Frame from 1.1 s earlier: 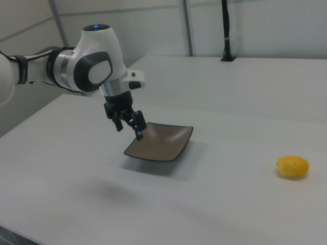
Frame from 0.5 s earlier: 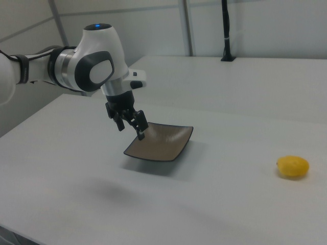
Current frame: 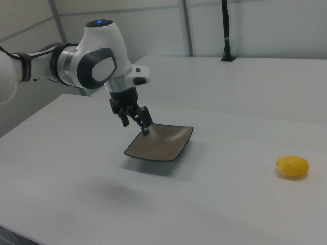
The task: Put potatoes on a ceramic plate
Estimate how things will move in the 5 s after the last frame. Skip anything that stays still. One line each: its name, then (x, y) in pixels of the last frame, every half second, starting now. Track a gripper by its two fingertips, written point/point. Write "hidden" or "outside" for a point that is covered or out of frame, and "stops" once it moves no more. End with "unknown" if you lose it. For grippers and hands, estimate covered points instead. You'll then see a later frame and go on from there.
yellow potato: (293, 166) (293, 166) (293, 166) (293, 166) (293, 166) (293, 166) (293, 167) (294, 167) (291, 164) (277, 152) (263, 139)
gripper: (147, 134)/(128, 126) (171, 128)/(155, 117) (201, 128)/(186, 116) (230, 134)/(217, 120) (256, 139)/(247, 121) (274, 155)/(268, 135) (285, 169)/(278, 149) (289, 176)/(282, 155) (295, 176)/(290, 161) (295, 171)/(290, 155) (275, 149)/(269, 134)

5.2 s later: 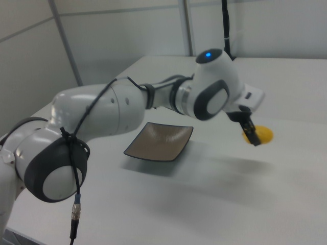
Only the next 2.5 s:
yellow potato: (258, 135) (202, 126) (182, 131) (168, 137) (159, 142) (159, 142)
gripper: (259, 145)/(253, 131) (203, 133)/(196, 123) (168, 137)/(160, 128) (168, 137)/(158, 126) (149, 136)/(133, 131) (130, 133)/(113, 128)

